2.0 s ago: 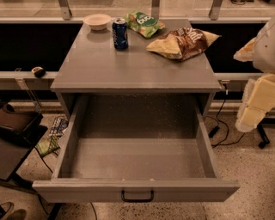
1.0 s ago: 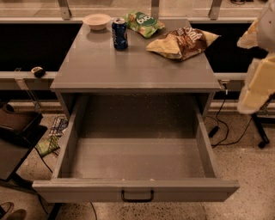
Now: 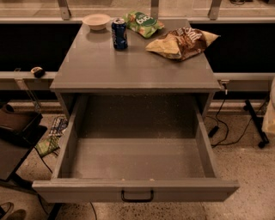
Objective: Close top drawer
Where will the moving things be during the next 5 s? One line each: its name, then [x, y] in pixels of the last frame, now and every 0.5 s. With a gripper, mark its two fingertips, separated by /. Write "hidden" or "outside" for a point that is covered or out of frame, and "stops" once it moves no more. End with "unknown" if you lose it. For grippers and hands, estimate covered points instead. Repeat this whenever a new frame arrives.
grey top drawer with black handle: [137, 147] [137, 147] [137, 147] [137, 147] [137, 147] [137, 147] [137, 147] [137, 146] [137, 143] [137, 137] [137, 132]
robot gripper with yellow fingers: [266, 120]/[266, 131] [263, 145]/[265, 154] [255, 155]/[260, 163] [234, 194]/[247, 202] outside outside outside [174, 206]/[189, 211] [172, 198]/[187, 201] [170, 185]/[185, 187] [168, 173]/[183, 173]

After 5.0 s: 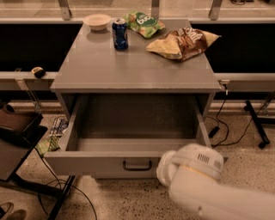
grey top drawer with black handle: [137, 132] [137, 127] [137, 122] [137, 118] [137, 115] [137, 111] [137, 110] stops
robot gripper with yellow fingers: [168, 173]/[183, 173] [164, 162]/[180, 162] [160, 152]/[177, 151] [157, 143]/[175, 142] [156, 138]/[173, 136] [154, 133]/[171, 131] [155, 132]/[172, 130] [154, 132]/[172, 130] [153, 134]/[172, 129] [151, 147]/[167, 120] [152, 144]/[167, 121]

